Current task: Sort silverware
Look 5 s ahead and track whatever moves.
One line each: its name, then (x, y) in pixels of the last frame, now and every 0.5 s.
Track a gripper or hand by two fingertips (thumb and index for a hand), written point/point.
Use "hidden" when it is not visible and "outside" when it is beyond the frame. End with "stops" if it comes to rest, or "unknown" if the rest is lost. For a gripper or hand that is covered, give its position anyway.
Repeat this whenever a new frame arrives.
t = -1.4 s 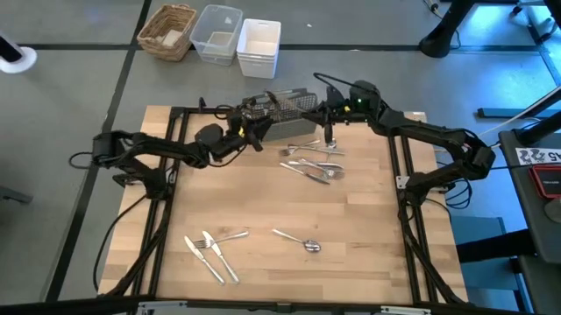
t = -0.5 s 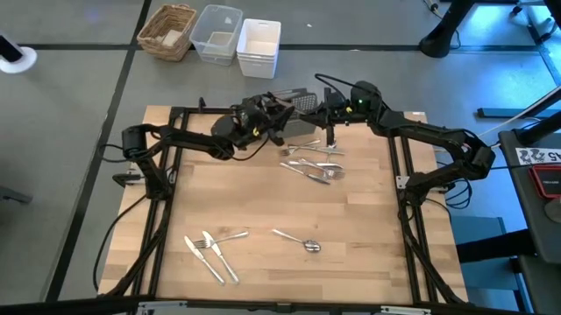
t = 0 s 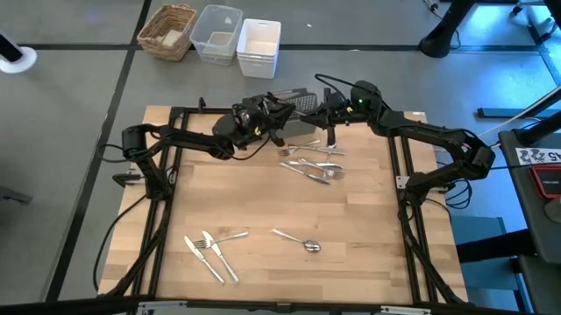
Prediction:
slim silver utensil: (292, 108) (288, 105) (284, 103) (280, 101) (276, 104) (271, 108) (267, 111) stops
robot's left gripper: (293, 104)/(294, 104) (291, 99)/(291, 99) (287, 92)/(287, 92) (285, 101)/(285, 101) (283, 106)/(285, 109) (280, 98)/(284, 102) (277, 99)/(279, 103) (281, 156)/(281, 162) (277, 185)/(276, 191) (273, 191)/(274, 196) (273, 190)/(273, 196)
robot's right gripper: (300, 118)/(300, 117) (300, 117)/(301, 110) (319, 106)/(323, 97) (329, 130)/(332, 122) (329, 137)/(331, 130) (320, 164)/(321, 155) (314, 190)/(315, 180) (308, 226)/(308, 216) (300, 242)/(301, 232) stops

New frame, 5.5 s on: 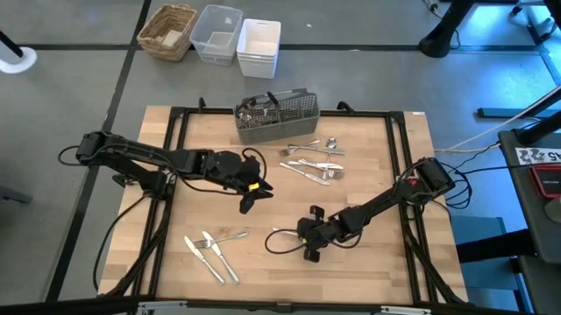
silver spoon: (300, 236) (300, 234) (302, 220) (291, 164) (270, 127) (267, 123) (266, 123) (265, 123) (263, 125) (259, 126) (257, 123)
robot's left gripper: (273, 189)/(273, 195) (269, 191)/(270, 196) (266, 192)/(266, 198) (243, 169)/(245, 174) (238, 165)/(240, 170) (242, 130)/(246, 135) (251, 120)/(255, 125) (253, 119)/(256, 124) (256, 123)/(258, 128) stops
robot's right gripper: (299, 237)/(299, 235) (299, 235)/(299, 235) (304, 218)/(304, 218) (288, 158)/(288, 157) (274, 111)/(274, 111) (271, 115)/(271, 115) (269, 114)/(269, 114) (267, 116)/(267, 116) (262, 123)/(261, 123) (260, 128)/(259, 128) (259, 125)/(257, 124)

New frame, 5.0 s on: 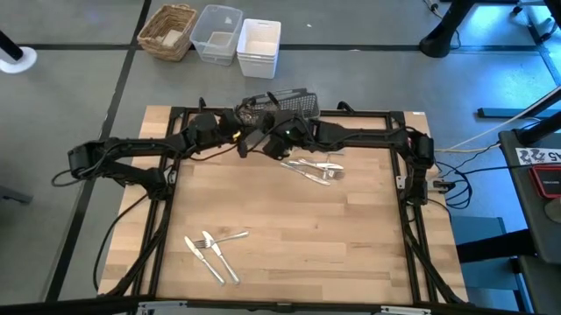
silver spoon: (257, 123) (253, 116) (254, 110) (254, 105) (254, 100) (254, 100) (254, 101) (255, 103) (254, 108) (253, 111) (252, 112)
hand on the right: outside outside outside outside (282, 308)/(290, 295) (283, 307)/(291, 293) (280, 307)/(288, 295) (273, 310)/(278, 300) (269, 312)/(274, 303) (273, 312)/(278, 302) outside
robot's left gripper: (258, 126)/(258, 126) (251, 114)/(251, 114) (255, 105)/(255, 105) (253, 107)/(253, 107) (254, 109)/(254, 109) (251, 105)/(251, 105) (253, 108)/(253, 108) (253, 110)/(253, 110) (252, 117)/(253, 118) (250, 116)/(254, 120) (242, 114)/(245, 120)
robot's right gripper: (259, 125)/(257, 124) (263, 122)/(260, 117) (266, 113)/(267, 109) (275, 83)/(277, 79) (262, 86)/(264, 82) (269, 77)/(271, 73) (263, 81)/(265, 78) (255, 88)/(257, 85) (252, 98)/(252, 98) (254, 96)/(254, 95) (262, 84)/(262, 82)

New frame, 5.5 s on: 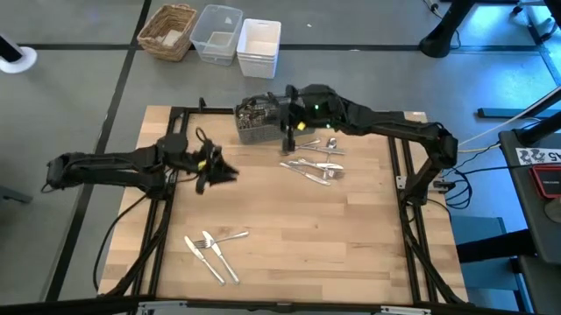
silver fork: (218, 240) (218, 240) (218, 240) (218, 240) (218, 240) (219, 238) (222, 234) (235, 188) (239, 122) (245, 94) (254, 101)
robot's left gripper: (239, 174)/(237, 179) (220, 225)/(219, 228) (218, 237)/(218, 239) (223, 239)/(223, 242) (224, 236)/(224, 245) (221, 236)/(222, 240) (226, 233)/(226, 234) (241, 189)/(241, 189) (245, 118)/(246, 119) (248, 94)/(248, 94) (257, 100)/(256, 100)
robot's right gripper: (263, 121)/(263, 119) (272, 156)/(272, 154) (273, 170)/(273, 168) (276, 171)/(275, 169) (277, 172)/(277, 170) (279, 173)/(279, 171) (281, 166)/(281, 164) (292, 140)/(292, 138) (316, 128)/(316, 126) (317, 135)/(317, 134) (318, 143)/(318, 142)

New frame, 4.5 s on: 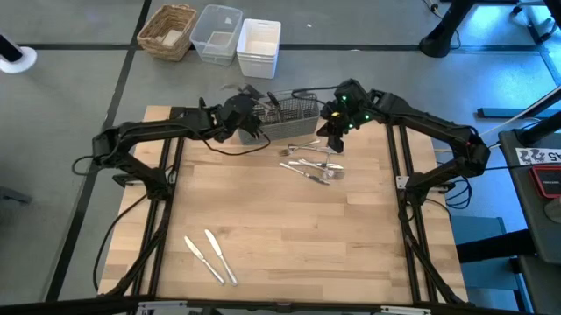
silver fork: (245, 94) (254, 101) (259, 107) (260, 111) stops
robot's left gripper: (248, 94)/(248, 94) (257, 100)/(256, 100) (262, 101)/(258, 103) (256, 96)/(256, 100) (263, 145)/(263, 151) (253, 176)/(254, 178) stops
robot's right gripper: (317, 135)/(317, 134) (318, 143)/(318, 142) (317, 142)/(317, 141) (319, 146)/(320, 145) (314, 162)/(315, 160) (317, 169)/(319, 163) (319, 172)/(321, 166) (318, 170)/(320, 164) (320, 165)/(320, 165) (319, 168)/(319, 167) (318, 171)/(320, 166)

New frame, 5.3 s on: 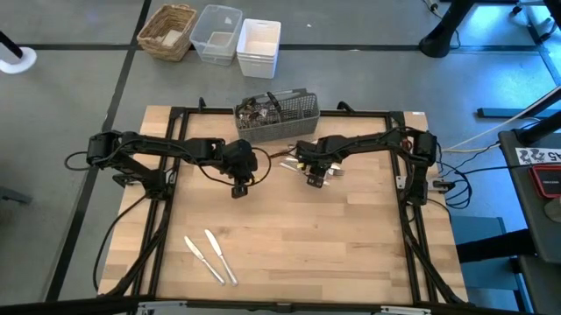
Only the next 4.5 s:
silver fork: (323, 167) (323, 167) (321, 170) (324, 169) (322, 153) (305, 118) (288, 101) (280, 94) stops
hand on the right: outside outside outside outside outside outside (271, 310)/(290, 309) (268, 307)/(286, 304) (265, 304)/(281, 300) (265, 303)/(280, 299)
robot's left gripper: (254, 179)/(254, 181) (254, 179)/(254, 181) (254, 179)/(254, 181) (254, 179)/(255, 181) (251, 175)/(252, 177) (246, 174)/(246, 176) (246, 171)/(247, 173) (246, 172)/(247, 174) (246, 172)/(247, 174) (249, 139)/(250, 140)
robot's right gripper: (317, 171)/(319, 166) (319, 167)/(319, 166) (314, 170)/(314, 170) (315, 172)/(315, 172) (325, 155)/(325, 155) (303, 105)/(303, 105) (279, 97)/(279, 97) (277, 93)/(276, 93) (270, 101)/(269, 101) (273, 97)/(272, 97)

